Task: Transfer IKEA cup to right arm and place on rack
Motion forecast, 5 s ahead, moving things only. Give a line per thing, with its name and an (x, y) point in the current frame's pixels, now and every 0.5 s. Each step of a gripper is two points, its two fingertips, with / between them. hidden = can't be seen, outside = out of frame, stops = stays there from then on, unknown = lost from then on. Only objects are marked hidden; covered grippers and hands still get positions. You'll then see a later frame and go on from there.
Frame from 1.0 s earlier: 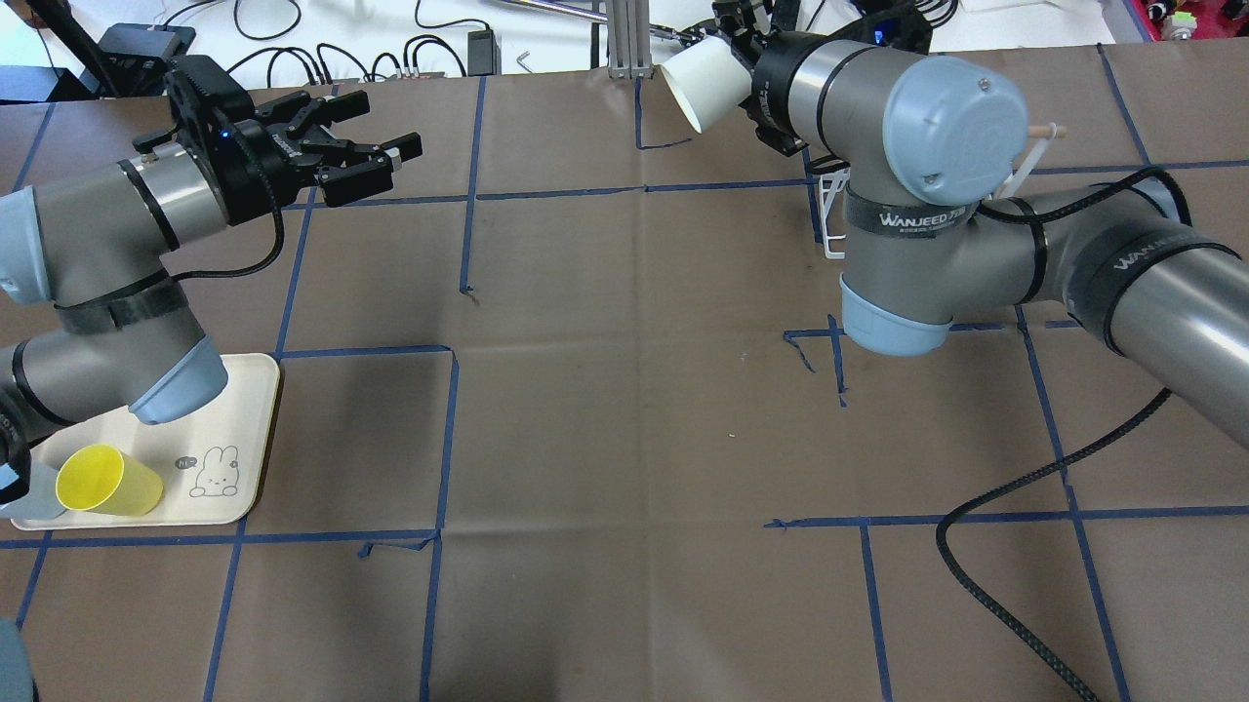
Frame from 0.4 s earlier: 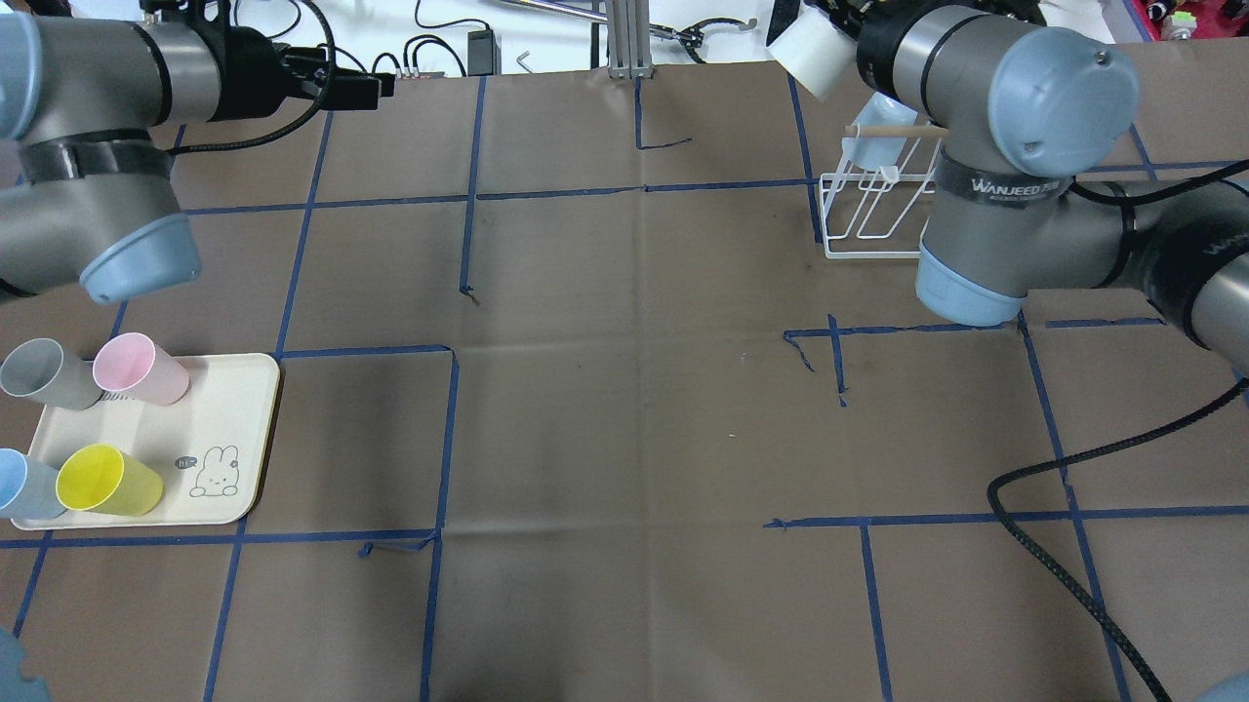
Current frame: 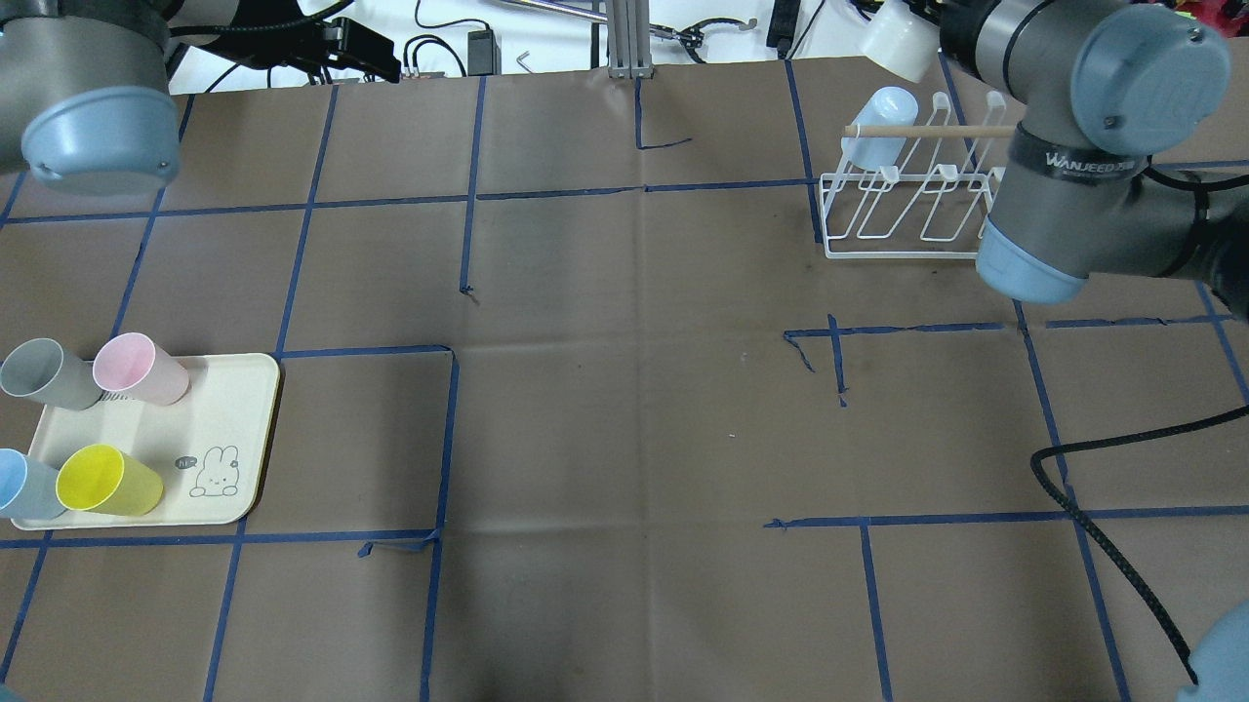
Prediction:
white cup: (900, 37) hidden hidden (1012, 57) (1010, 73) (997, 96) (977, 130) (976, 127) (976, 127) (976, 127) hidden
robot's left gripper: (319, 65)/(392, 71) (281, 136)/(369, 135) (292, 178)/(386, 176) (294, 201)/(388, 196) (290, 201)/(385, 197) (283, 201)/(379, 198) (284, 200)/(380, 198) (294, 200)/(389, 202) (294, 202)/(389, 206) (293, 214)/(388, 214) (291, 221)/(387, 221)
robot's right gripper: outside/(939, 15) outside outside (1000, 16)/(1057, 17) (990, 40)/(1045, 42) (985, 48)/(1041, 50) (978, 45)/(1053, 48) (996, 11)/(1075, 14) (975, 7)/(1058, 12) (892, 73)/(976, 78) (850, 191)/(937, 197)

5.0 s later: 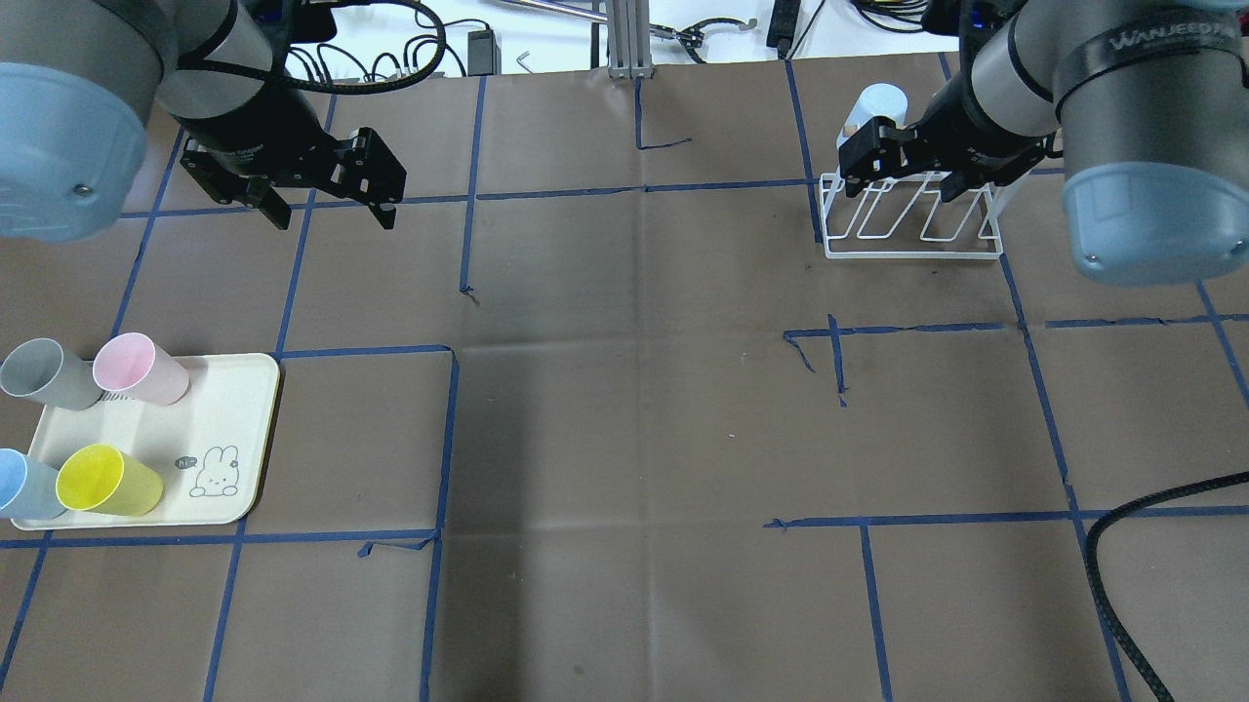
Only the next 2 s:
robot's right gripper: (850, 188)/(937, 194) (844, 224)/(944, 222) (844, 231)/(950, 230) stops

